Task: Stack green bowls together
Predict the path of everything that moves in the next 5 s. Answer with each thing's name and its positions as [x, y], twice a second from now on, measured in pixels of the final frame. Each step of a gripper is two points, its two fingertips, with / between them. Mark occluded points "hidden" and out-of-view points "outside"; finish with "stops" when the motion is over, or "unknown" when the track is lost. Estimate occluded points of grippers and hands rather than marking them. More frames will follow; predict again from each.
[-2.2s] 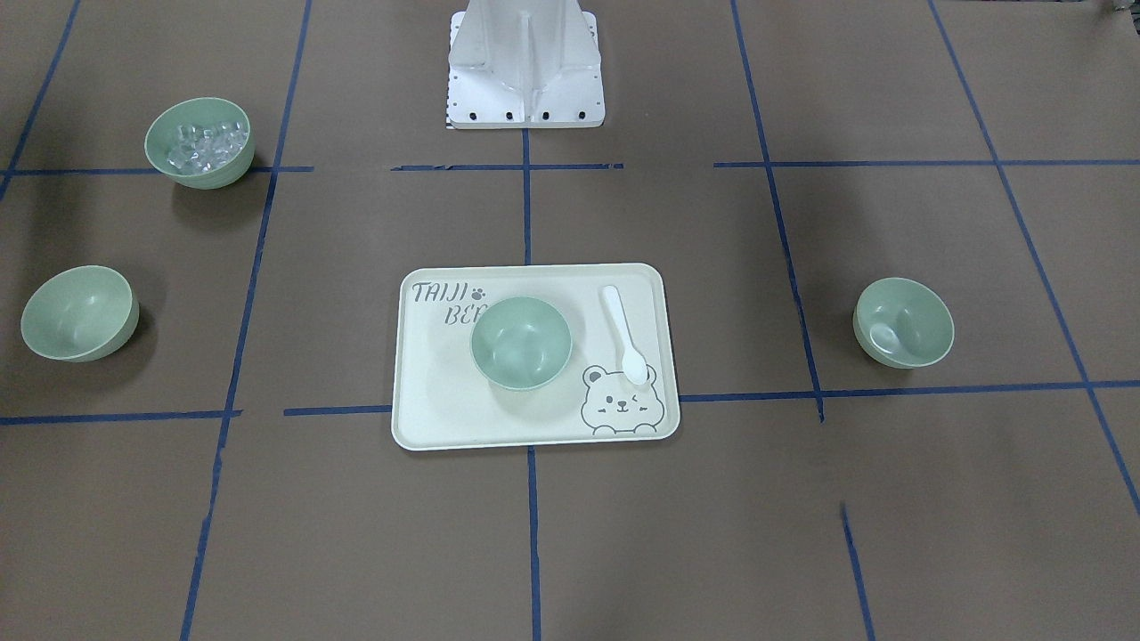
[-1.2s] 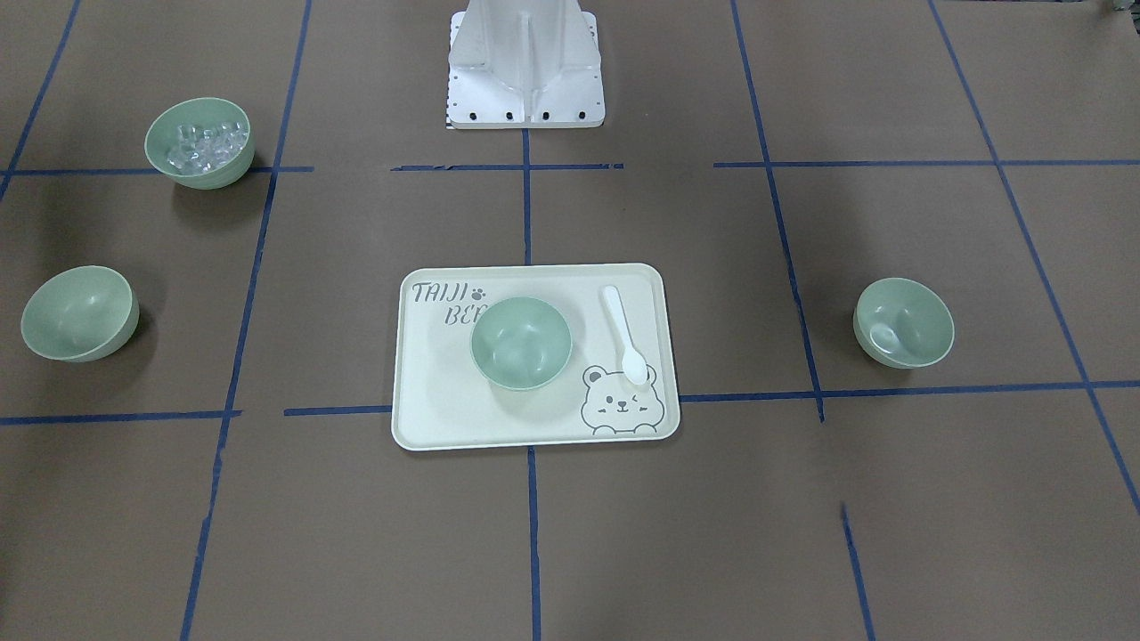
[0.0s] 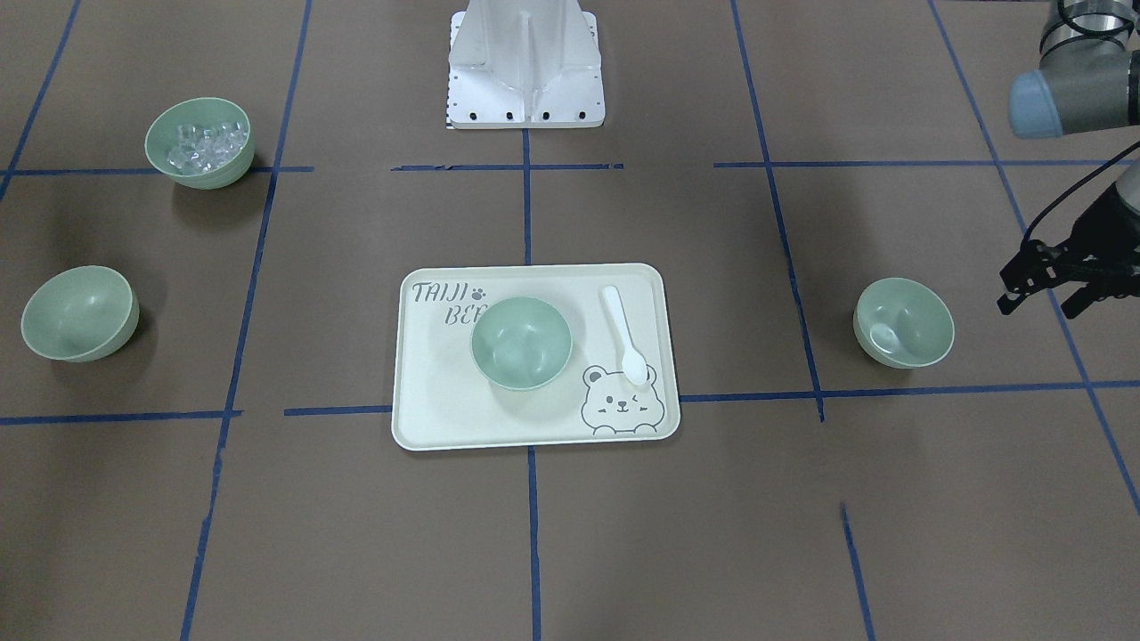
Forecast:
empty green bowl: [903, 322] [903, 322] [857, 329] [806, 337] [749, 343] [658, 340] [568, 337] [519, 335] [524, 336] stops
robot's left gripper: [1037, 317]/[980, 315] [975, 327]/[933, 328] [939, 330]/[927, 332] [907, 321]/[905, 321] [783, 345]/[780, 345] [616, 350]/[613, 350] [570, 344]/[568, 344] [569, 338]/[566, 338] [576, 339]/[573, 339] [577, 338]/[572, 338] [590, 341]/[571, 340]

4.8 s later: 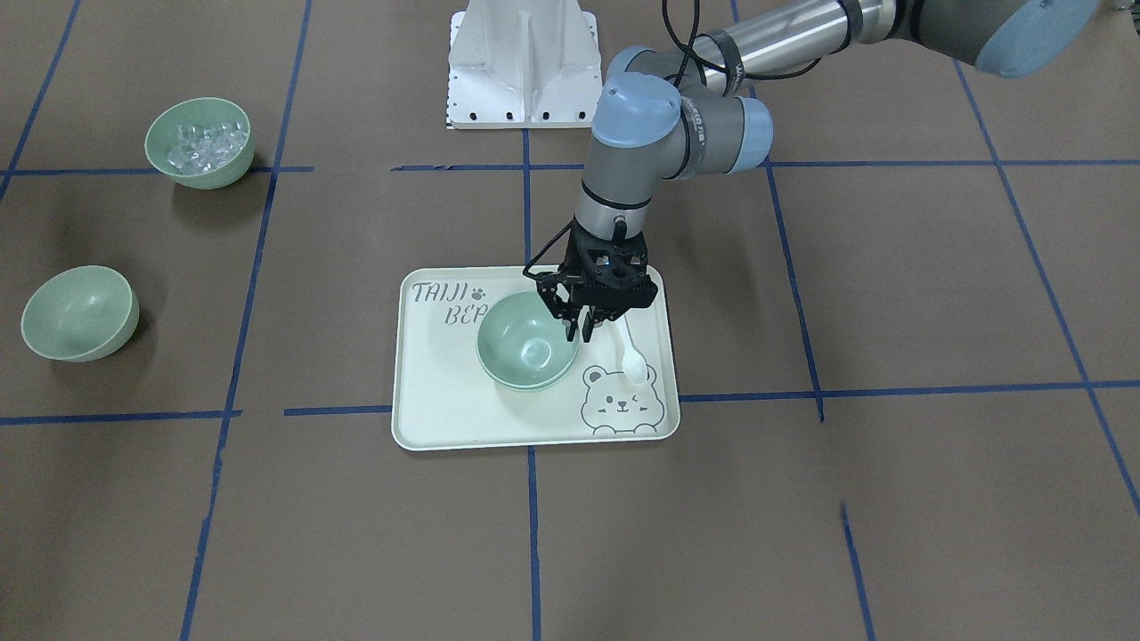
empty green bowl: [80, 313] [80, 313] [80, 313] [80, 313] [80, 313] [77, 313] [137, 309] [253, 308] [386, 307] [518, 306] [527, 315]
robot's left gripper: [582, 339]/[567, 338] [682, 351]/[634, 342] [1010, 372]/[928, 347] outside outside outside outside outside outside stops
robot's right gripper: outside outside outside [1, 314]/outside [42, 318]/outside [21, 315]/[9, 317] [76, 314]/[72, 315] [306, 289]/[302, 289] [454, 287]/[450, 287] [470, 302]/[467, 302] [477, 309]/[473, 309]

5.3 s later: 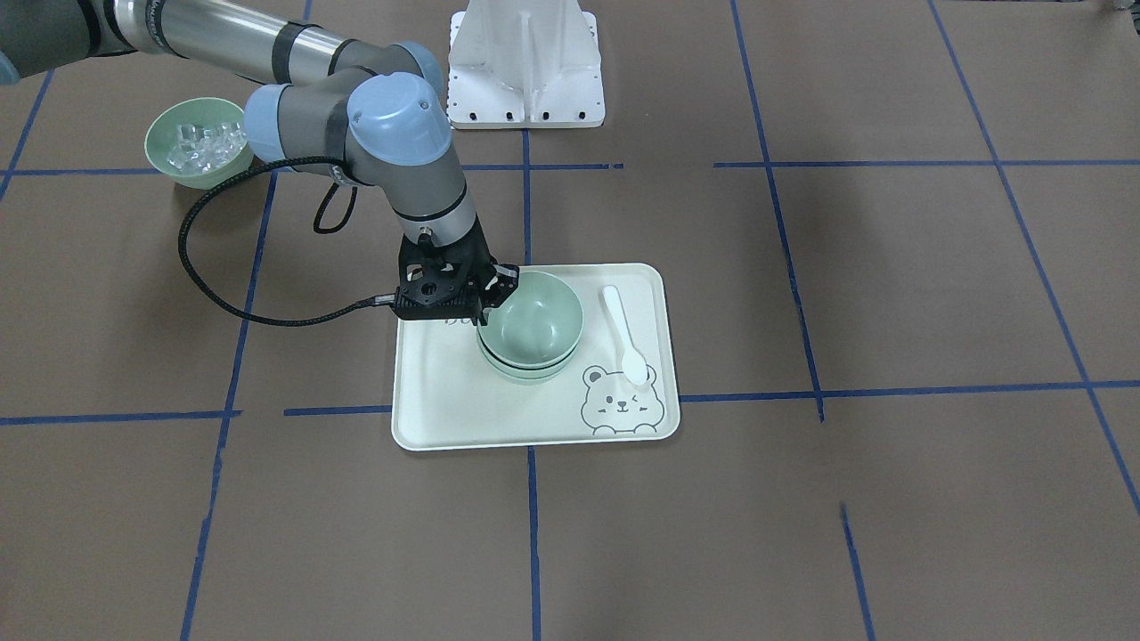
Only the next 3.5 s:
robot's right gripper: [482, 317]/[479, 317] [475, 325]/[472, 325] [487, 315]/[456, 317] [382, 335]/[301, 345] [37, 354]/outside outside outside outside

